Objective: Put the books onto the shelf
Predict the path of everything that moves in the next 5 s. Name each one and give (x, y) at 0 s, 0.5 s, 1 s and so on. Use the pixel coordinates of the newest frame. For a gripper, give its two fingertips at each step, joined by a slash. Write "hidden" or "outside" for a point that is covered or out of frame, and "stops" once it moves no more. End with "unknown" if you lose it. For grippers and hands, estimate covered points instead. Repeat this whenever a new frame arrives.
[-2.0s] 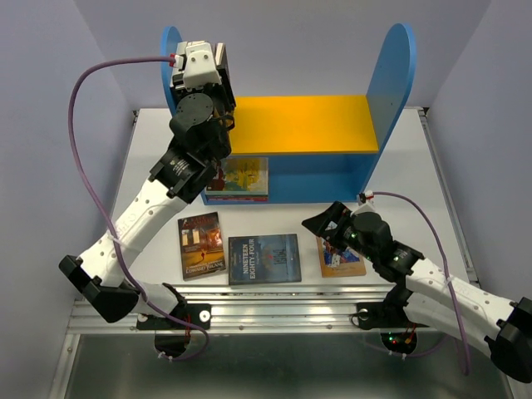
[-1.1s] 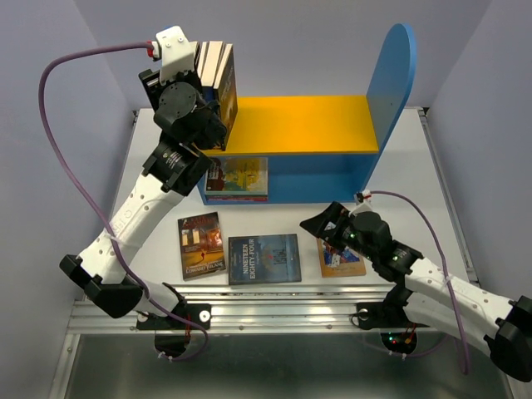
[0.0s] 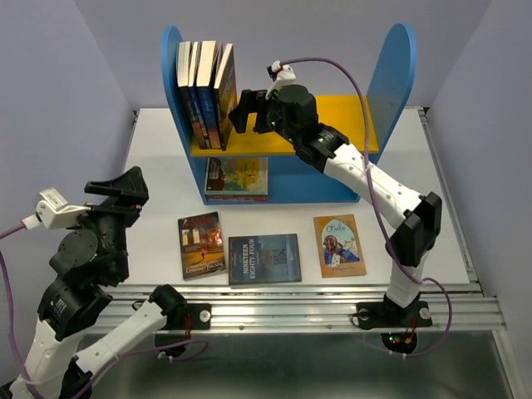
robot's left gripper: (121, 188)/(139, 165) (153, 211)/(170, 189) (159, 216)/(176, 195) (162, 217)/(180, 196) (162, 218)/(181, 198) (161, 219)/(180, 199) (161, 219)/(180, 199) (197, 229)/(219, 215) (186, 240)/(204, 219) (165, 247)/(177, 222) (177, 238)/(183, 228)
robot's right gripper: (231, 113)/(259, 109) (224, 102)/(252, 98) (223, 105)/(250, 101) (232, 129)/(257, 117) (222, 141)/(244, 124) (219, 141)/(241, 125) (219, 141)/(241, 125) (258, 186)/(278, 171) (249, 232)/(268, 223) (211, 223)/(234, 219) (199, 232)/(222, 228)

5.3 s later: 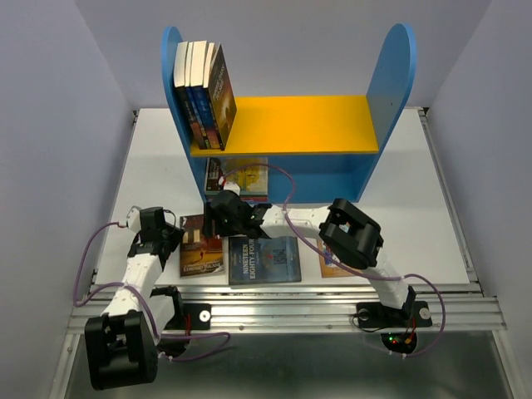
brown Edward Tulane book: (202, 244) (198, 239) (205, 231) (212, 222) (225, 218) (244, 216) (234, 228) (226, 217) (204, 196) stops
robot's left gripper: (177, 237)/(180, 231) (177, 237)/(180, 232) (177, 237)/(181, 231) (184, 219)/(198, 200) (188, 205)/(206, 197) (205, 205)/(219, 204) (213, 199)/(216, 200) (206, 193)/(208, 193) (173, 184)/(174, 182) (170, 185)/(171, 182) (167, 186)/(168, 184)
robot's right gripper: (202, 233)/(220, 231) (192, 222)/(208, 220) (205, 228)/(205, 228) (212, 214)/(212, 214) (249, 181)/(250, 181) (248, 199)/(248, 198) (233, 208)/(234, 208) (235, 204)/(248, 193) (259, 212)/(274, 212) (233, 209)/(240, 214) (225, 210)/(229, 215)

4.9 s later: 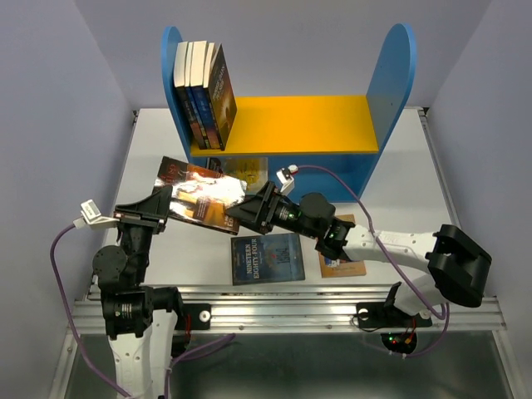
brown Edward Tulane book: (199, 195) (201, 198) (233, 220) (248, 204) (247, 189) (246, 183) (247, 179) (245, 177) (242, 176) stops
robot's left gripper: (167, 186)/(168, 184) (167, 196)/(173, 182) (174, 218)/(190, 200) (174, 217)/(191, 201) stops
robot's right gripper: (226, 209)/(233, 217) (228, 208)/(228, 208) (258, 227)/(259, 227) (272, 214)/(273, 214) (268, 196)/(269, 195) (267, 191)/(269, 191) (264, 187)/(265, 187) (266, 185)/(267, 186) (261, 185)/(262, 186) (259, 182)/(260, 182) (260, 178)/(267, 180)

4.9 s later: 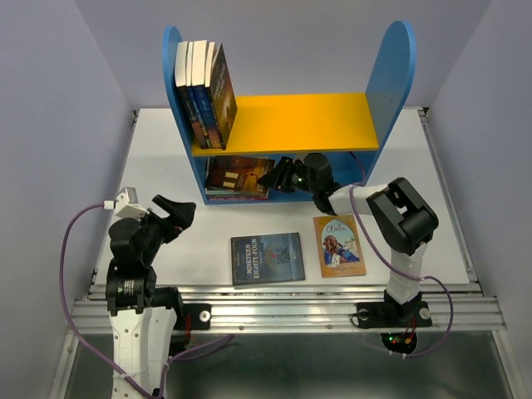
robot's left gripper: (174, 217)/(193, 203) (174, 217)/(193, 203) (175, 216)/(194, 203) (176, 217)/(195, 203) (176, 216)/(195, 203) (176, 216)/(195, 203) (176, 216)/(195, 203) (175, 216)/(195, 203) (176, 216)/(195, 203) (176, 216)/(195, 203) (183, 224)/(201, 209)
robot's right gripper: (259, 179)/(266, 181) (268, 183)/(274, 185) (268, 182)/(271, 183) (267, 176)/(268, 177) (264, 171)/(266, 171) (262, 171)/(267, 171) (260, 173)/(267, 173) (265, 179)/(273, 179) (264, 174)/(266, 174) (262, 173)/(268, 174) (269, 182)/(286, 184)

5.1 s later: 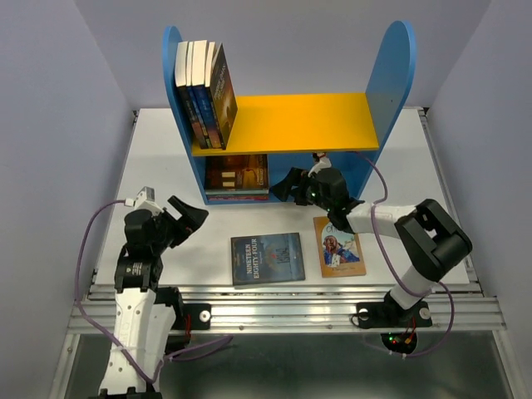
blue Nineteen Eighty-Four book: (267, 259) (267, 259) (269, 258) (271, 257) (272, 255) (275, 247) (285, 236) (284, 232) (280, 234) (283, 242) (282, 246)
robot's left gripper: (189, 227)/(207, 212) (218, 245)/(238, 232) (231, 251)/(246, 242) (238, 248)/(243, 245) (238, 247)/(242, 244) (234, 240)/(253, 229) (230, 236)/(248, 224) (247, 250)/(258, 235) (251, 258)/(260, 238) (258, 239)/(259, 237) (257, 246)/(259, 242)
robot's right gripper: (271, 188)/(289, 191) (284, 229)/(303, 232) (280, 236)/(298, 241) (279, 238)/(296, 241) (285, 246)/(296, 248) (291, 244)/(293, 244) (302, 227)/(304, 228) (301, 226)/(302, 228) (295, 225)/(296, 228) (295, 236)/(296, 239) (297, 245)/(310, 264)

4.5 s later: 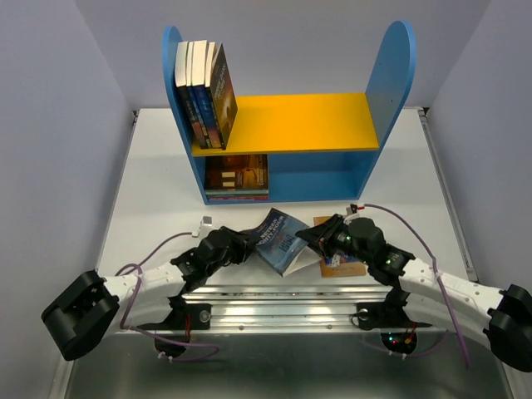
blue Nineteen Eighty-Four book: (283, 242) (282, 246) (281, 250) (281, 251) (282, 252) (279, 243) (271, 220) (284, 159) (259, 98) (234, 92) (230, 96)
robot's left gripper: (258, 239)/(259, 237) (257, 246)/(259, 242) (255, 248)/(257, 244) (260, 247)/(261, 242) (260, 250)/(262, 246) (263, 235)/(265, 231) (254, 206)/(258, 206) (270, 149)/(276, 151) (251, 89)/(258, 90) (222, 81)/(229, 81) (219, 90)/(225, 89)
robot's right gripper: (295, 236)/(296, 239) (297, 245)/(310, 264) (300, 258)/(315, 277) (295, 266)/(309, 288) (300, 262)/(303, 268) (295, 252)/(303, 269) (304, 241)/(309, 260) (303, 247)/(313, 265) (301, 244)/(312, 260) stops

